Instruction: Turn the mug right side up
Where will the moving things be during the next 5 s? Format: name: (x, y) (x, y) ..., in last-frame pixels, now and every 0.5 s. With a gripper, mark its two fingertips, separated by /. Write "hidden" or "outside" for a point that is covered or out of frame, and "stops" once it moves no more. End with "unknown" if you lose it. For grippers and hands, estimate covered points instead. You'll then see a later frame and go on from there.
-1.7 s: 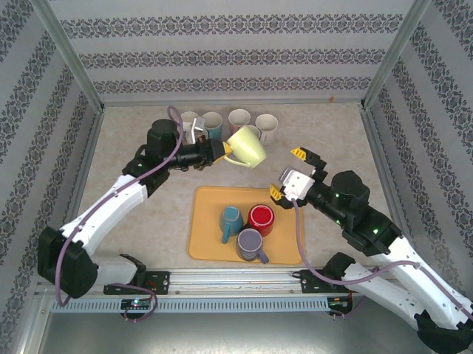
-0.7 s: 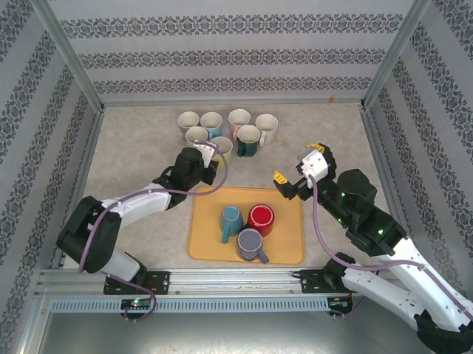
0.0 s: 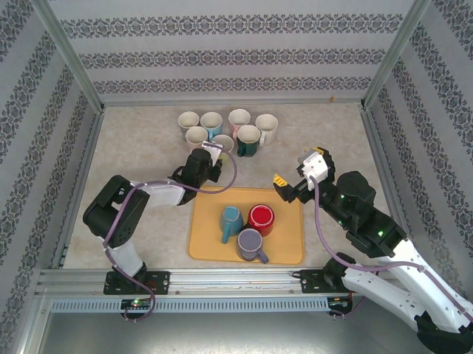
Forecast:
blue mug with flower: (231, 222) (231, 222) (231, 222) (231, 222) (231, 222) (231, 222) (231, 222) (231, 222) (232, 220) (246, 159) (263, 144)
robot's left gripper: (215, 157)/(217, 158) (213, 152)/(218, 154) (211, 145)/(219, 148) (198, 132)/(211, 135) (169, 152)/(185, 154) (156, 151)/(173, 152) (155, 151)/(172, 152) (154, 150)/(171, 151) (154, 150)/(171, 151) (176, 150)/(195, 154) (229, 159)/(236, 157)
robot's right gripper: (276, 174)/(303, 153) (276, 175)/(302, 154) (274, 181)/(300, 160) (273, 180)/(300, 165) (235, 193)/(262, 191) (222, 206)/(249, 210) (218, 211)/(243, 214) (220, 215)/(241, 216) (223, 213)/(240, 212) (247, 158)/(263, 161) (273, 138)/(282, 144)

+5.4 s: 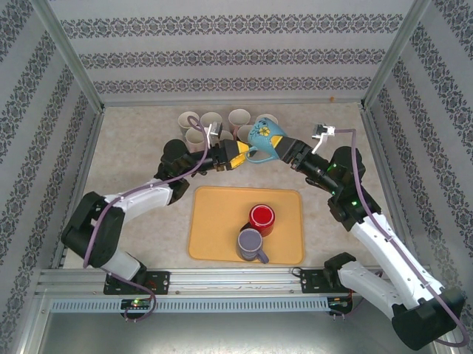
blue mug with flower: (268, 139) (268, 139) (271, 144) (270, 143) (270, 164) (282, 156) (287, 151) stops
robot's left gripper: (248, 153)/(248, 148) (257, 151)/(255, 149) (258, 154)/(258, 154) (258, 155)/(260, 156) (259, 171)/(261, 173) (272, 162)/(275, 164) (277, 159)/(280, 161) (268, 155)/(281, 162) (228, 141)/(243, 145) (193, 163)/(208, 168) (192, 166)/(208, 170)
robot's right gripper: (274, 139)/(280, 143) (274, 139)/(279, 143) (284, 143)/(298, 150) (318, 152)/(341, 160) (321, 160)/(346, 168) (321, 162)/(347, 170) (321, 163)/(347, 171) (321, 164)/(349, 168) (286, 183)/(309, 177) (251, 240)/(272, 222) (246, 256)/(270, 239)

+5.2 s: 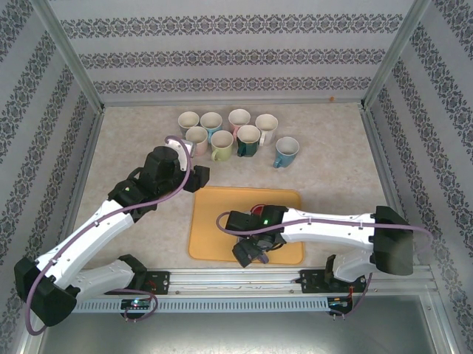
purple mug: (251, 245) (251, 245) (254, 215) (258, 184) (262, 152) (262, 149) (261, 148) (261, 148) (262, 150) (258, 146) (255, 156)
robot's left gripper: (191, 165)/(207, 169) (191, 165)/(207, 170) (191, 165)/(206, 169) (189, 158)/(206, 163) (207, 158)/(219, 162) (244, 167)/(244, 169) (250, 165)/(247, 167) (257, 171)/(255, 173) (257, 172)/(256, 173) (253, 169)/(253, 170) (245, 172)/(248, 174)
robot's right gripper: (245, 256)/(268, 240) (242, 253)/(264, 237) (242, 250)/(260, 236) (234, 221)/(254, 213) (254, 152)/(267, 157) (257, 146)/(265, 153) (256, 146)/(263, 153) (256, 147)/(262, 155) (257, 149)/(263, 155) (279, 156)/(292, 160) (305, 164)/(328, 170)

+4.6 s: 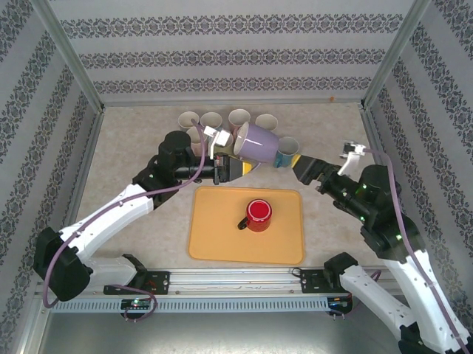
purple mug: (256, 145) (255, 160) (259, 160) (262, 160) stops
robot's left gripper: (250, 165)/(251, 167) (243, 176)/(246, 178) (247, 172)/(251, 175) (250, 175)/(253, 177) (254, 172)/(257, 174) (253, 171)/(259, 174) (253, 168)/(260, 174) (247, 160)/(257, 167) (208, 153)/(219, 156) (199, 162)/(211, 165) (200, 158)/(212, 161)
robot's right gripper: (294, 157)/(312, 162) (303, 163)/(328, 170) (304, 166)/(331, 170) (304, 167)/(331, 170) (304, 169)/(332, 172) (304, 171)/(331, 173) (304, 171)/(331, 174) (302, 176)/(330, 177) (278, 186)/(304, 195) (256, 195)/(279, 211) (249, 198)/(271, 215)

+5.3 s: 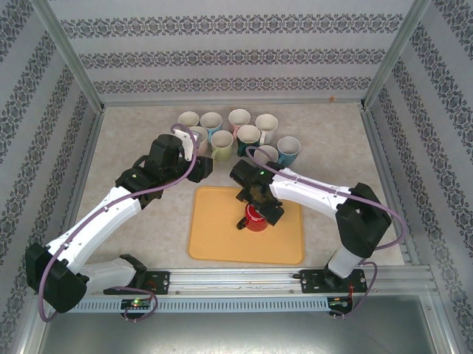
red mug with black handle: (257, 215) (257, 215) (254, 201) (267, 160) (271, 145) (269, 145) (268, 147) (267, 151) (268, 153) (272, 160) (278, 172)
robot's left gripper: (200, 158)/(211, 161) (200, 158)/(211, 162) (199, 158)/(211, 162) (214, 156)/(225, 159) (235, 166)/(238, 163) (242, 166)/(242, 163) (248, 162)/(246, 159) (256, 168)/(255, 165) (258, 169)/(258, 168) (258, 172)/(258, 172) (262, 174)/(264, 176)
robot's right gripper: (248, 202)/(269, 218) (249, 206)/(268, 221) (247, 192)/(266, 206) (260, 154)/(278, 161) (265, 143)/(279, 142) (265, 142)/(274, 143) (265, 144)/(272, 146) (264, 147)/(272, 150) (265, 149)/(273, 151) (274, 150)/(286, 153) (311, 146)/(334, 152)

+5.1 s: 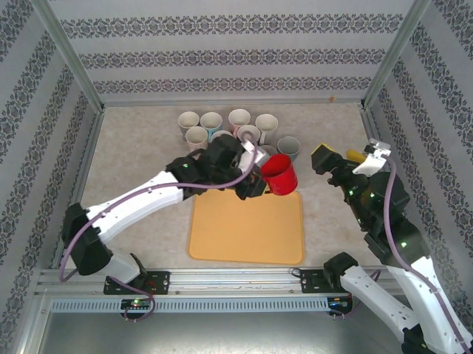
red mug with black handle: (279, 175) (284, 178) (285, 176) (290, 173) stops
robot's left gripper: (264, 184)/(266, 186) (271, 186)/(273, 188) (273, 183)/(276, 186) (276, 179)/(279, 182) (273, 177)/(277, 181) (268, 176)/(275, 182) (261, 162)/(277, 175) (182, 144)/(208, 149) (131, 171)/(158, 170) (132, 173)/(158, 171) (134, 165)/(160, 163)
robot's right gripper: (320, 144)/(346, 151) (340, 145)/(369, 154) (334, 152)/(363, 160) (329, 156)/(357, 163) (328, 157)/(356, 164) (327, 157)/(355, 164) (316, 157)/(345, 161) (302, 159)/(332, 160) (324, 164)/(351, 169) (316, 163)/(342, 168) (315, 158)/(340, 162)

